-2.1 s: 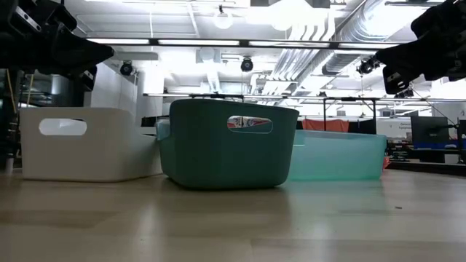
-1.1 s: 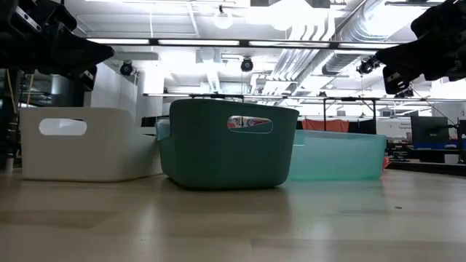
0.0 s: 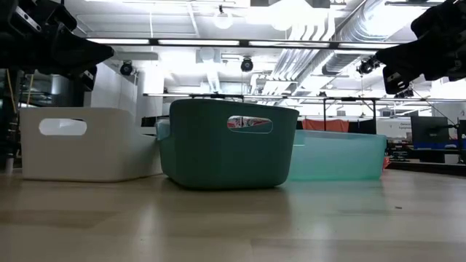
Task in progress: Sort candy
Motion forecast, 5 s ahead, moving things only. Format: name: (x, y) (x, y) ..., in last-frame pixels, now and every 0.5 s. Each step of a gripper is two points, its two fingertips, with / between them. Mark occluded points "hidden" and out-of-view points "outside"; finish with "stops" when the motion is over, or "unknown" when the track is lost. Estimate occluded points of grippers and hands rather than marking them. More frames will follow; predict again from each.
robot's right gripper: (377, 58)/(377, 58) (377, 58)/(377, 58) (375, 56)/(375, 56) (381, 3)/(381, 3) (336, 107)/(345, 110) (337, 162)/(354, 164) (347, 169)/(349, 169) (306, 65)/(307, 67) (308, 89)/(309, 93) (319, 91)/(319, 102) (337, 106)/(351, 107)

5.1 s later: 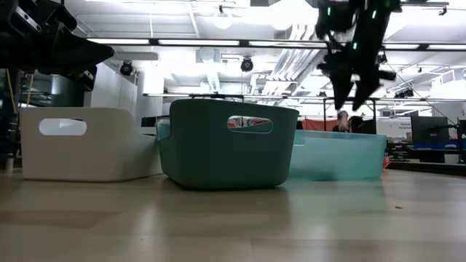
red candy bag: hidden hidden hidden hidden hidden hidden hidden (465, 184) (456, 181) (446, 177) (446, 177)
robot's right gripper: (338, 112)/(355, 113) (356, 140)/(376, 140) (339, 135)/(357, 137) (450, 68)/(465, 85) outside outside outside outside outside outside outside

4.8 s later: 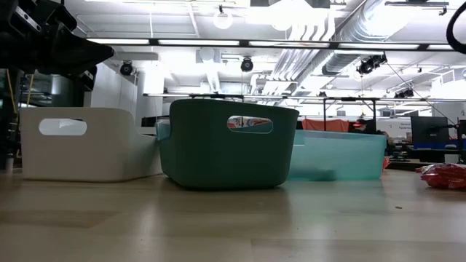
yellow and red candy packet: hidden hidden hidden hidden (342, 26) (281, 4) hidden (286, 40) (313, 109) (311, 160) (310, 170)
robot's left gripper: (113, 53)/(113, 53) (113, 53)/(113, 53) (113, 53)/(113, 53) (113, 53)/(113, 53) (113, 53)/(113, 53) (114, 51)/(114, 51) outside outside (179, 6)/(179, 6) outside outside
robot's right gripper: outside outside outside outside (325, 77)/(325, 77) outside outside (290, 66)/(290, 66) (316, 99)/(318, 108) (276, 14)/(278, 40) (268, 2)/(273, 29)

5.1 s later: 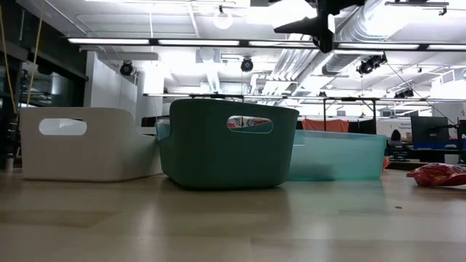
yellow candy packet: hidden hidden hidden hidden hidden hidden (246, 22) (304, 63) (300, 79) (301, 86) (301, 92)
robot's left gripper: outside outside outside outside outside outside (242, 29)/(242, 29) (297, 79)/(298, 77) (288, 77)/(297, 65) (286, 84)/(295, 74) (288, 80)/(296, 72)
robot's right gripper: (269, 3)/(274, 30) (285, 33)/(289, 55) (296, 49)/(300, 68) (296, 50)/(300, 69) (292, 44)/(297, 64) outside/(269, 2) outside outside outside (282, 21)/(287, 45) (289, 83)/(299, 96)

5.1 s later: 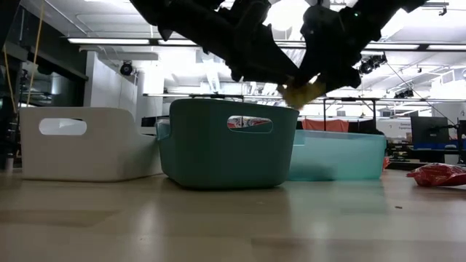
yellow candy packet: (301, 94) (308, 119) (314, 143) (320, 168) stops
robot's left gripper: (288, 81)/(295, 73) (250, 57)/(254, 49) (188, 42)/(191, 25) (169, 35)/(169, 16) (168, 48)/(173, 35) (169, 71)/(176, 62) (171, 87)/(177, 78) (170, 87)/(177, 78) (169, 88)/(176, 79) (168, 91)/(174, 82) (168, 91)/(174, 84)
robot's right gripper: (294, 88)/(304, 100) (293, 61)/(303, 73) (307, 68)/(322, 74) (332, 100)/(350, 103) (351, 120)/(370, 120) (365, 134)/(387, 134) (366, 145)/(385, 149) (366, 150)/(383, 156) (355, 140)/(373, 146) (367, 150)/(382, 159) (360, 148)/(376, 154)

